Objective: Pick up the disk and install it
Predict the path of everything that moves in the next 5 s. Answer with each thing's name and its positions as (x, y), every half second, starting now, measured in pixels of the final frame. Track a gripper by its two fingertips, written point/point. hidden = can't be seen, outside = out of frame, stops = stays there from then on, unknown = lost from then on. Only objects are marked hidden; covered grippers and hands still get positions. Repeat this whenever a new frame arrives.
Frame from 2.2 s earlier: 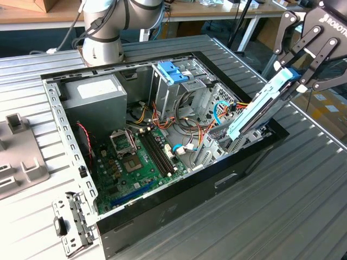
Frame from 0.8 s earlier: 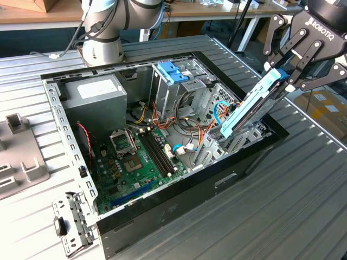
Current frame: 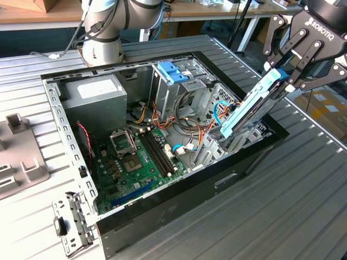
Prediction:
hard disk in blue caddy: (259, 102) (258, 103) (255, 103) (252, 103) (251, 103) (250, 104) (250, 104) (249, 104) (248, 105) (246, 105) (245, 106)
gripper: (264, 82)/(274, 93) (263, 84)/(273, 95) (261, 84)/(271, 95) (256, 84)/(266, 94) (252, 83)/(262, 94) (252, 84)/(262, 94) (254, 85)/(264, 96) (255, 86)/(265, 97) (254, 87)/(264, 98) (253, 87)/(262, 98) (252, 89)/(261, 99)

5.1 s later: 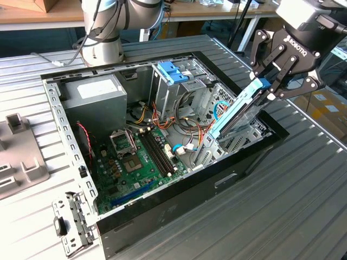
hard disk in blue caddy: (245, 106) (244, 107) (244, 108) (243, 109) (242, 111) (241, 111) (241, 112) (240, 112) (239, 113) stops
gripper: (252, 90)/(261, 100) (251, 91)/(260, 101) (250, 92)/(259, 103) (249, 94)/(258, 104) (248, 95)/(257, 105) (248, 96)/(256, 106) (246, 97)/(255, 107) (244, 98)/(253, 108) (242, 98)/(251, 109) (240, 99)/(249, 110) (239, 102)/(247, 112)

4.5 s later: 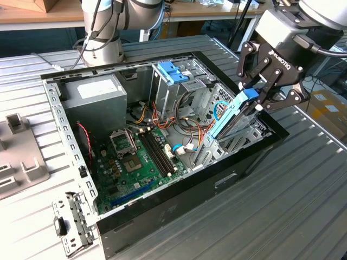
hard disk in blue caddy: (238, 113) (237, 115) (237, 116) (236, 117) (235, 117) (235, 118) (234, 119) (230, 125) (227, 131) (224, 137) (221, 141)
gripper: (240, 99)/(249, 110) (239, 102)/(247, 112) (238, 104)/(246, 114) (237, 105)/(245, 116) (236, 106)/(245, 116) (236, 106)/(245, 117) (235, 104)/(246, 118) (234, 102)/(248, 120) (234, 102)/(249, 120) (238, 109)/(242, 114) (240, 111)/(240, 112)

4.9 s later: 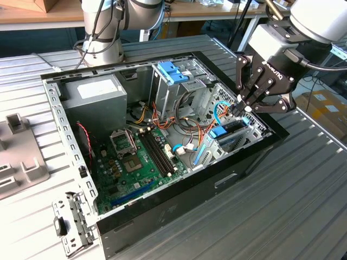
gripper: (240, 111)/(240, 111) (240, 111)/(240, 112) (246, 110)/(246, 111) (249, 109)/(249, 110) (251, 109)/(251, 109) (252, 109)/(252, 109) (253, 110)/(253, 110) (255, 110)/(255, 110) stops

